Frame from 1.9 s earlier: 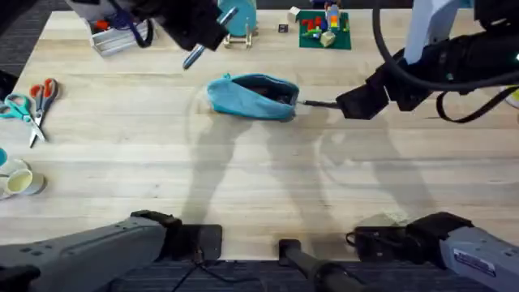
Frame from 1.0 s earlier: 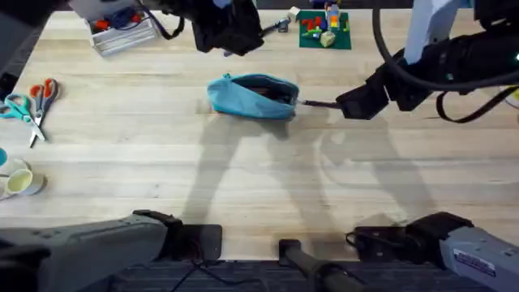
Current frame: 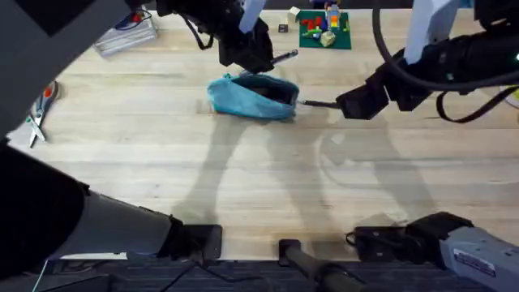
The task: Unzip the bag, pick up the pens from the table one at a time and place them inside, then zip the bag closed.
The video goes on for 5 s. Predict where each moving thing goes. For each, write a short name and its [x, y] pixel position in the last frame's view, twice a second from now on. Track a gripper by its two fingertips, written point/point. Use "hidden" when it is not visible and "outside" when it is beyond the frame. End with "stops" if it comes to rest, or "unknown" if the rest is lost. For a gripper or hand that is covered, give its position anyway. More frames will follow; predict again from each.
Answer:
silver pen: [267, 64] [266, 71] [265, 79] [268, 97] stops
robot's left gripper: [274, 63]/[274, 63] [274, 69]/[274, 70] [272, 79]/[272, 79] [269, 64]/[274, 95] [270, 58]/[275, 91] [262, 37]/[271, 72] [239, 32]/[258, 63] [223, 22]/[246, 55] [196, 45]/[224, 77] [179, 51]/[210, 85] [182, 63]/[213, 97]

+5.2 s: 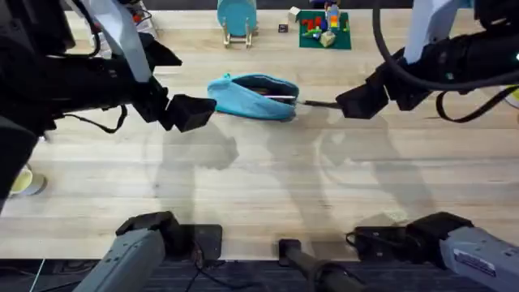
black pen: [325, 104] [325, 104] [325, 104] [325, 104] [325, 104] [325, 104] [324, 107] [324, 107] [328, 105] [335, 89] [334, 78]
robot's right gripper: [340, 96]/[376, 69] [351, 89]/[390, 60] [344, 83]/[371, 47] [330, 101]/[343, 68] [322, 117]/[329, 88] [319, 118]/[324, 96] [320, 106]/[320, 105] [321, 105]/[321, 105] [323, 103]/[323, 103] [330, 86]/[330, 85] [336, 72]/[336, 72]

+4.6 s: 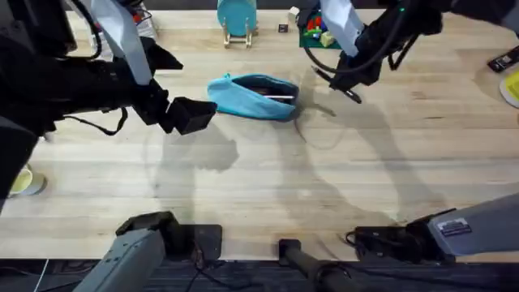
black pen: [337, 85] [334, 77] [322, 69] [297, 65] [279, 68] [268, 78] [266, 84] [266, 86] [265, 89] stops
robot's right gripper: [331, 83]/[332, 82] [335, 71]/[335, 71] [319, 69]/[319, 69] [292, 63]/[292, 63] [282, 64]/[282, 64] [266, 78]/[266, 78] [263, 86]/[263, 86] [261, 88]/[261, 88] [258, 85]/[258, 84] [260, 103]/[256, 67] [258, 95]/[258, 57]

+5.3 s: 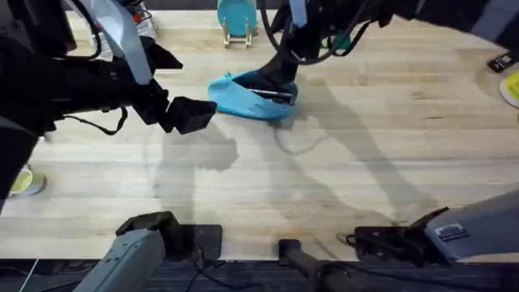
robot's left gripper: [183, 67]/[214, 100] [183, 67]/[214, 100] [183, 67]/[214, 100] [182, 66]/[213, 98] [181, 64]/[212, 95] [152, 56]/[188, 83] [153, 63]/[181, 83] [164, 67]/[186, 85] [170, 68]/[189, 86] [173, 73]/[191, 89] [173, 73]/[191, 89]
robot's right gripper: [257, 70]/[269, 32] [264, 69]/[280, 32] [278, 58]/[302, 21] [281, 63]/[306, 28] [281, 64]/[306, 28] [275, 55]/[303, 21] [246, 29]/outside [208, 37]/[240, 10] [201, 39]/[234, 17] [200, 39]/[238, 18] [204, 47]/[244, 28]

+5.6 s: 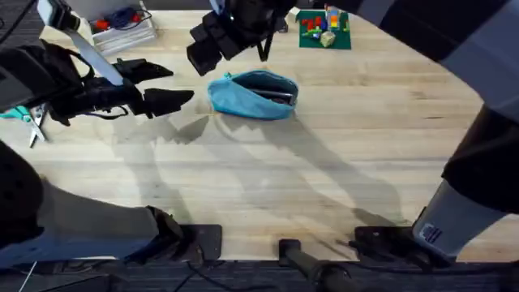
robot's right gripper: [213, 63]/[251, 39] [209, 70]/[246, 45] [209, 77]/[244, 54] [205, 79]/[239, 58] [210, 74]/[245, 58] [211, 76]/[245, 64] [215, 80]/[241, 72] [221, 76]/[228, 74] stops

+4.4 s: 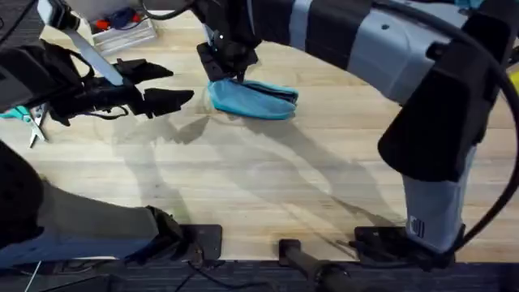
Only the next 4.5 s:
robot's left gripper: [173, 73]/[191, 89] [170, 68]/[189, 86] [178, 69]/[194, 87] [201, 64]/[214, 85] [211, 67]/[221, 85] [211, 69]/[220, 85] [213, 72]/[219, 82] [217, 79]/[217, 79] [217, 79]/[218, 79] [223, 80]/[223, 80]
robot's right gripper: [224, 75]/[224, 75] [224, 75]/[224, 75] [224, 75]/[224, 75] [224, 75]/[224, 75] [224, 75]/[224, 75] [223, 75]/[224, 74] [223, 75]/[224, 74] [224, 74]/[225, 74] [227, 77]/[227, 76] [239, 80]/[239, 80]

